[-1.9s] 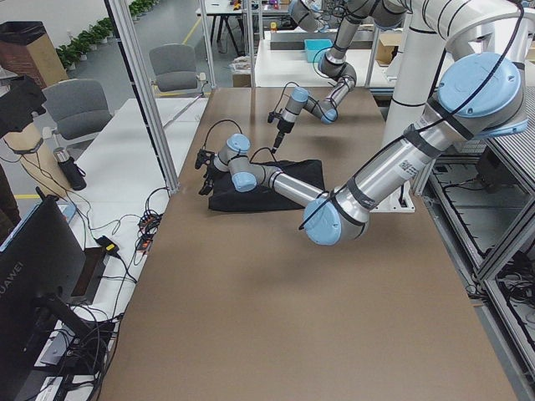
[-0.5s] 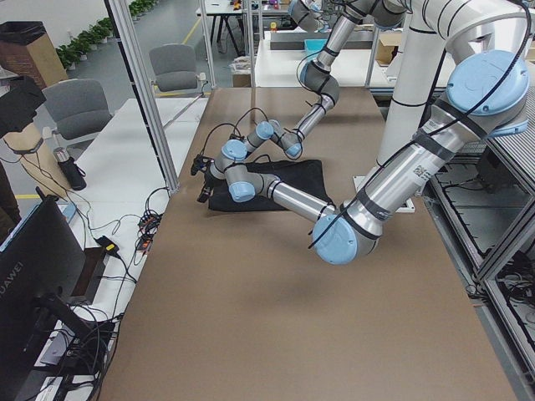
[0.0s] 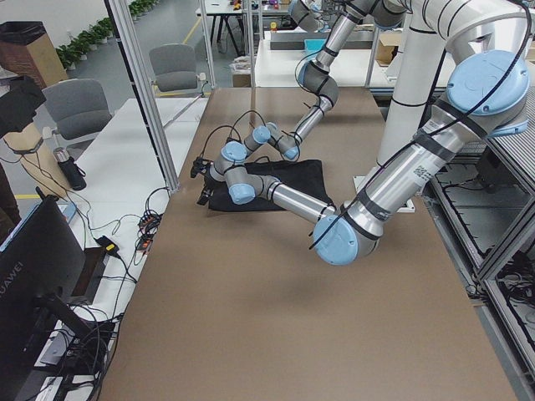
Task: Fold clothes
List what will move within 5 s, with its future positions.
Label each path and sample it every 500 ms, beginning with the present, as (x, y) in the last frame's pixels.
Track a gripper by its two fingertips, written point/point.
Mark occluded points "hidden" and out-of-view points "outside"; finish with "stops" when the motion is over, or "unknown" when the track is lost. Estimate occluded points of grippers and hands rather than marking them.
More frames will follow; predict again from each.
right gripper: (231, 163)/(234, 165) (229, 163)/(232, 165) (227, 162)/(230, 165) (225, 161)/(228, 164) (225, 162)/(228, 164) (226, 163)/(228, 165) (226, 164)/(228, 165) (226, 164)/(228, 165) (226, 163)/(228, 165) (225, 158)/(228, 160) (224, 152)/(228, 155)

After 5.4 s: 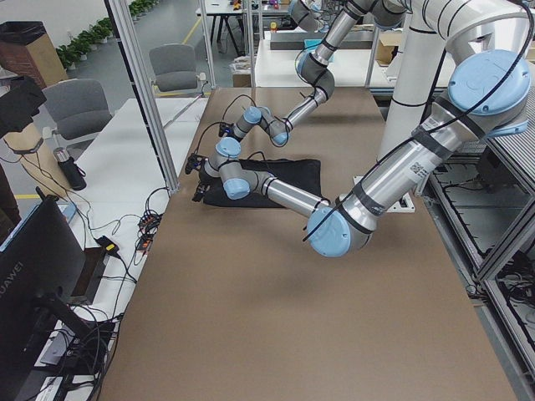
left gripper: (193, 200)/(198, 201) (193, 200)/(198, 201) (192, 199)/(198, 200) (192, 197)/(198, 198) (192, 195)/(198, 196) (192, 193)/(198, 195) (192, 192)/(198, 194) (192, 191)/(198, 192) (191, 189)/(197, 191) stops
right gripper: (224, 149)/(227, 151) (229, 150)/(232, 152) (235, 153)/(238, 155) (241, 157)/(244, 158) (244, 154)/(247, 156) (244, 149)/(247, 151) (253, 151)/(256, 153) (264, 156)/(267, 157) (274, 159)/(278, 160) (281, 153)/(287, 154) (288, 147)/(295, 148)

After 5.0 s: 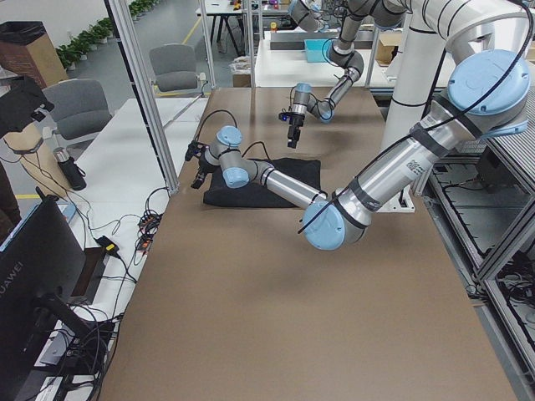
left gripper: (191, 187)/(197, 188) (191, 188)/(197, 189) (191, 189)/(197, 191) (191, 191)/(197, 193) (191, 194)/(197, 196) (203, 193)/(208, 195) (226, 189)/(231, 191) (258, 199)/(262, 199) (289, 208)/(293, 207) (311, 211)/(315, 210) (319, 208)/(322, 206)
right gripper: (288, 147)/(295, 148) (296, 155)/(301, 156) (305, 164)/(308, 165) (306, 168)/(309, 169) (304, 170)/(306, 170) (301, 168)/(304, 169) (298, 163)/(301, 164) stops

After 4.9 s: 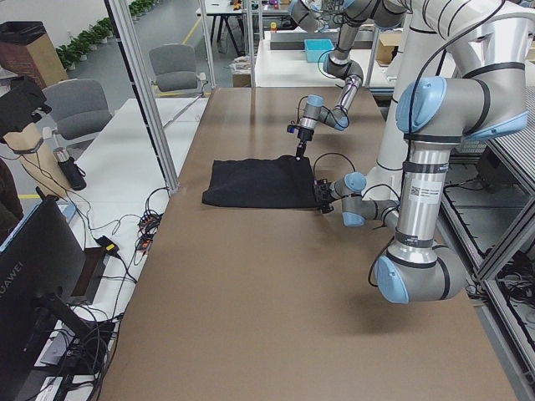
black garment: (262, 184) (262, 184) (262, 184) (268, 183) (273, 183) (273, 184) (273, 184) (270, 185) (265, 184) (261, 183) (257, 182)
left gripper: (318, 209)/(322, 207) (319, 206)/(322, 204) (320, 202)/(322, 200) (324, 192)/(325, 191) (324, 184)/(326, 182) (313, 180)/(314, 178) (302, 176)/(303, 175) (288, 175)/(289, 173) (276, 176)/(278, 174) (267, 177)/(268, 176) (257, 178)/(259, 177)
right gripper: (297, 160)/(299, 160) (297, 160)/(299, 160) (298, 159)/(300, 160) (306, 155)/(309, 156) (312, 152)/(315, 153) (307, 151)/(310, 151) (302, 149)/(304, 150) (291, 149)/(294, 150) (279, 150)/(282, 151) (268, 152)/(271, 152) (259, 153)/(262, 154)

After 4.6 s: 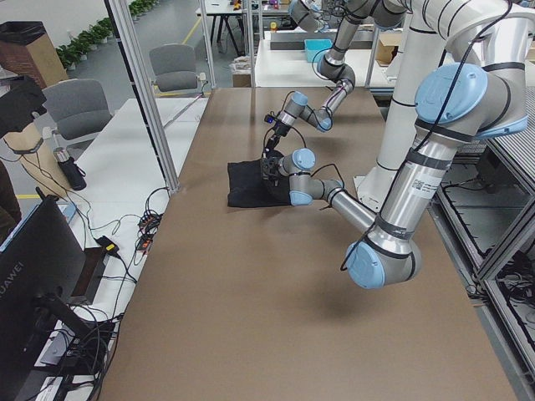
black garment: (260, 182) (255, 182) (250, 181) stops
left gripper: (264, 178)/(266, 176) (254, 179)/(256, 177) (244, 179)/(247, 178) (238, 180)/(241, 178) (238, 180)/(243, 178) (235, 182)/(241, 180) (230, 186)/(235, 186) (224, 191)/(230, 192) (214, 201)/(220, 203) (208, 206)/(215, 208) (208, 207)/(214, 209)
right gripper: (265, 152)/(267, 153) (257, 153)/(260, 154) (249, 154)/(252, 155) (244, 154)/(247, 155) (242, 153)/(247, 155) (242, 152)/(247, 155) (242, 152)/(247, 155) (242, 152)/(248, 155) (242, 156)/(248, 159) (240, 158)/(246, 160) (230, 151)/(236, 152)

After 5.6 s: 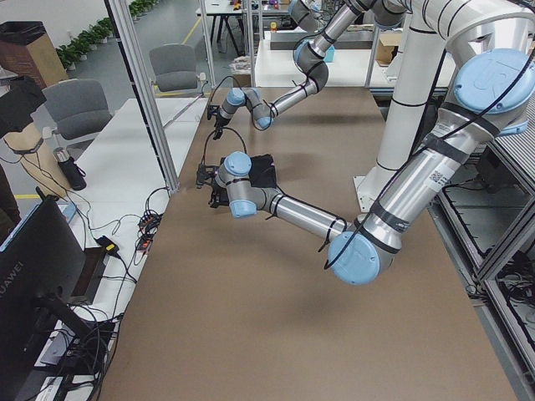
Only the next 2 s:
left gripper: (210, 206)/(216, 208) (189, 215)/(195, 217) (168, 228)/(174, 230) (150, 270)/(156, 274) (188, 318)/(194, 322)
right gripper: (213, 139)/(219, 139) (219, 120)/(225, 119) (226, 100)/(231, 99) (243, 74)/(248, 72) (256, 63)/(261, 61)

